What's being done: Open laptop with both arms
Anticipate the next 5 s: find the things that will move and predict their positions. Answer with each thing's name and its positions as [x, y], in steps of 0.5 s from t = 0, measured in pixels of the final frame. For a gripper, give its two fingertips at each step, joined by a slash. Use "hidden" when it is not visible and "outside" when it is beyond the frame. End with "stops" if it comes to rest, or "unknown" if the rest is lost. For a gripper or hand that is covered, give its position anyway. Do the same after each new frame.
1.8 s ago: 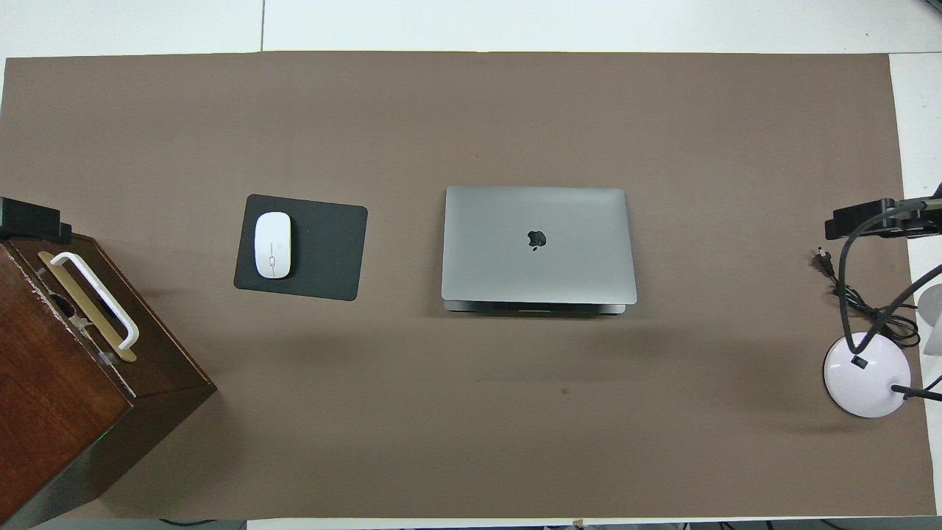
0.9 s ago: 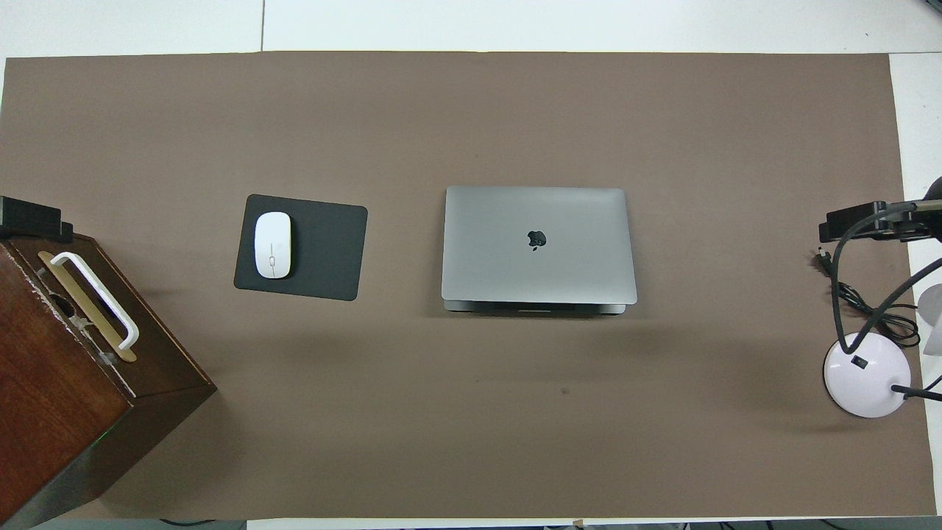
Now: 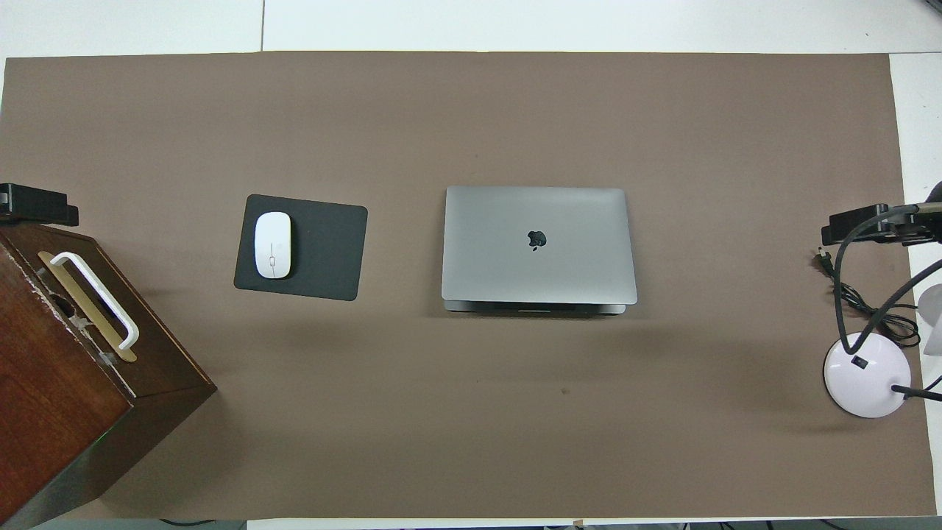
robot's left gripper: [69, 215]/outside [72, 216]/outside [50, 218]/[35, 220] [47, 218]/[46, 218] [84, 225]/[83, 225] [158, 248]/[157, 248] [246, 266]/[246, 266] [322, 293]/[322, 293] [356, 302]/[355, 302] [394, 303]/[394, 303] [426, 318]/[425, 318]
robot's right gripper: [903, 236]/[828, 236] [902, 237]/[827, 237] [900, 240]/[825, 239] [906, 244]/[832, 242] [886, 251]/[817, 246] [800, 279]/[746, 264] [670, 301]/[627, 278] [605, 313]/[577, 278] [579, 320]/[556, 284] stops

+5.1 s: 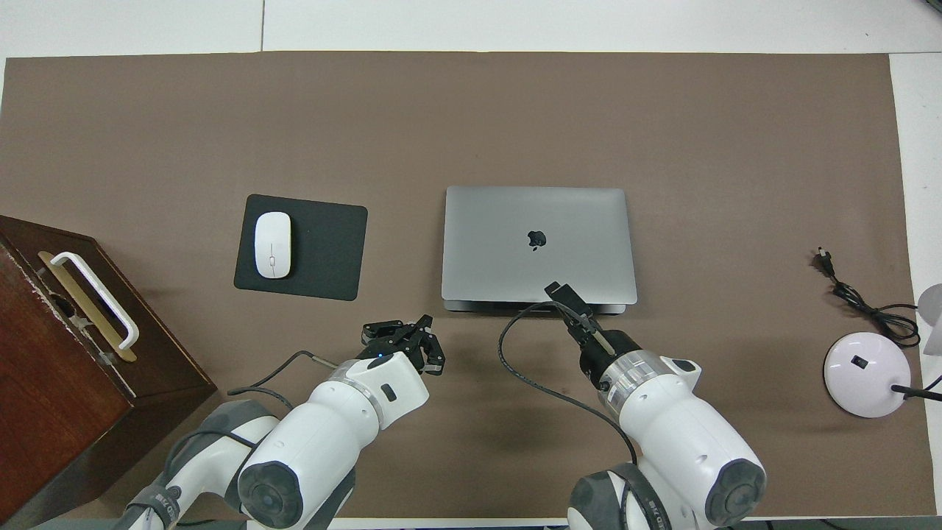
robot's left gripper: [428, 319]/[428, 319] [438, 321]/[437, 321] [446, 309]/[445, 309] [446, 296]/[446, 296] stops

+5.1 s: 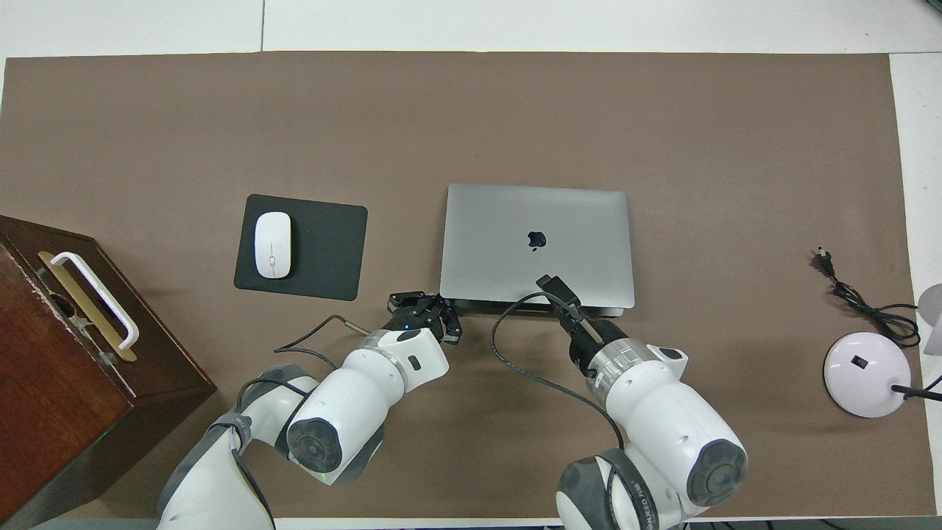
robot's right gripper: [564, 318]/[542, 281] [564, 318]/[542, 281] [564, 316]/[542, 279] [563, 312]/[541, 274] [561, 312]/[538, 275] [550, 293]/[528, 255] [540, 282]/[514, 242] [543, 278]/[510, 240] [562, 265]/[525, 228] [586, 258]/[541, 227] [605, 244]/[557, 213]

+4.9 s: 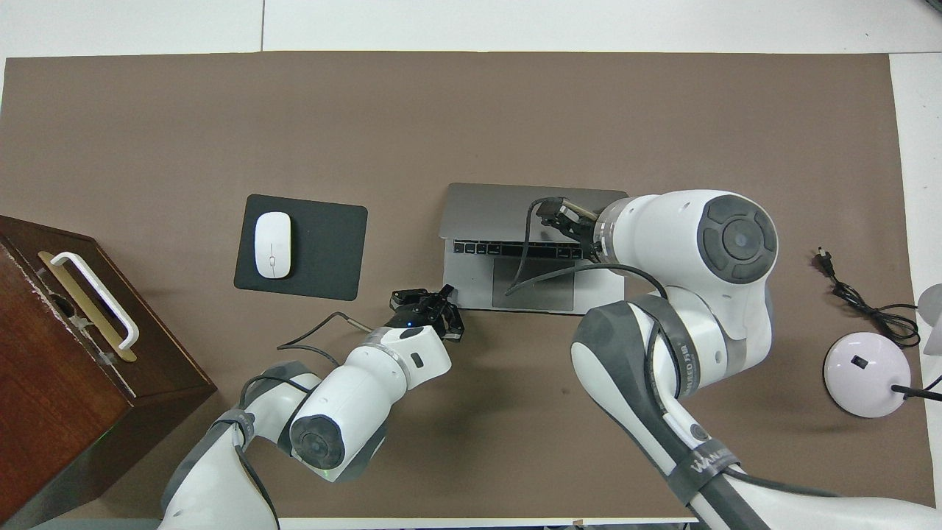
robot's right gripper: [596, 250]/[549, 219] [628, 229]/[577, 199] [644, 217]/[591, 190] [655, 205]/[600, 179] [666, 194]/[610, 170] [669, 187]/[612, 163] [694, 173]/[635, 152] [751, 156]/[686, 146] [864, 151]/[792, 156] [926, 158]/[846, 165] outside/[871, 190]

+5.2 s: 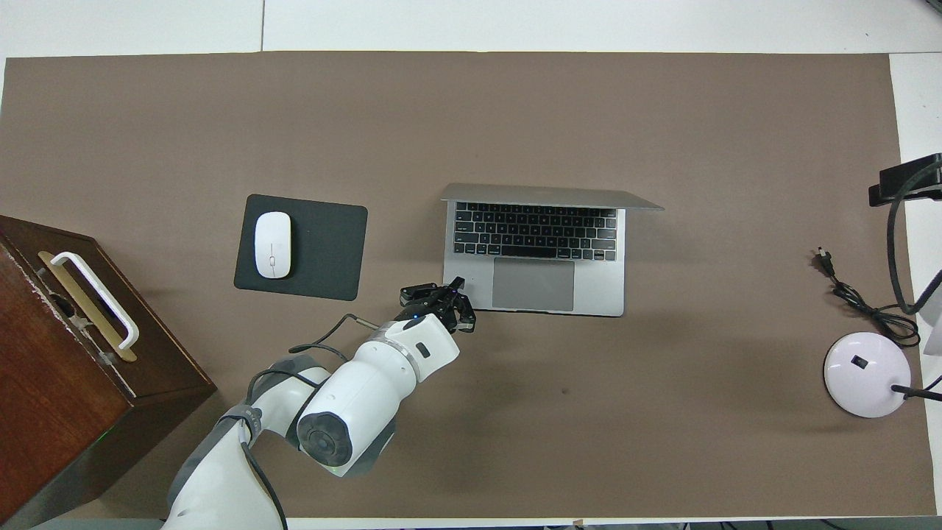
robot's left gripper: [462, 280]/[461, 280] [461, 282]/[460, 281] [438, 298]/[438, 298] [409, 309]/[408, 309] [362, 328]/[362, 328] [287, 337]/[286, 337] [196, 347]/[196, 347] [136, 323]/[119, 323] [105, 305]/[27, 308] [51, 283]/outside [51, 238]/outside
robot's right gripper: outside/[878, 197] outside/[885, 209] outside/[883, 211] outside/[878, 214] outside/[875, 217] stops

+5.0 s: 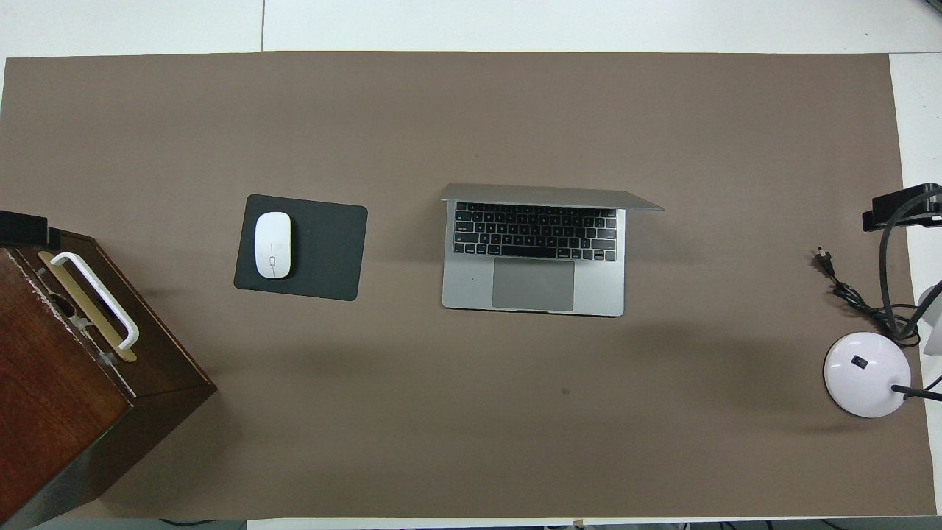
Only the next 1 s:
robot's left gripper: [51, 238]/outside [73, 229]/outside [82, 233]/[1, 236]

